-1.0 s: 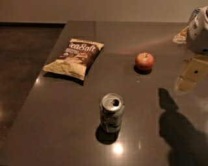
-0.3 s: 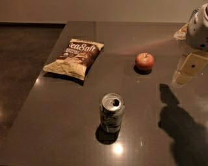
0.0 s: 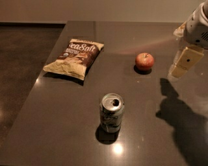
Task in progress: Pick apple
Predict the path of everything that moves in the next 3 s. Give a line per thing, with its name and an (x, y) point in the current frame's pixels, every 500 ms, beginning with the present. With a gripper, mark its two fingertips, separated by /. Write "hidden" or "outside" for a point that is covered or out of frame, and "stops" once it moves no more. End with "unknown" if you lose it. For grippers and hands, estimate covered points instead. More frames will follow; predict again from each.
red apple: (145, 62) (145, 62) (145, 62) (145, 62) (145, 62) (143, 58) (141, 51)
robot gripper: (172, 79)/(175, 33) (158, 73)/(166, 38) (151, 75)/(160, 44) (144, 76)/(153, 52) (140, 74)/(146, 55) (139, 68)/(144, 53) (138, 61)/(143, 46)

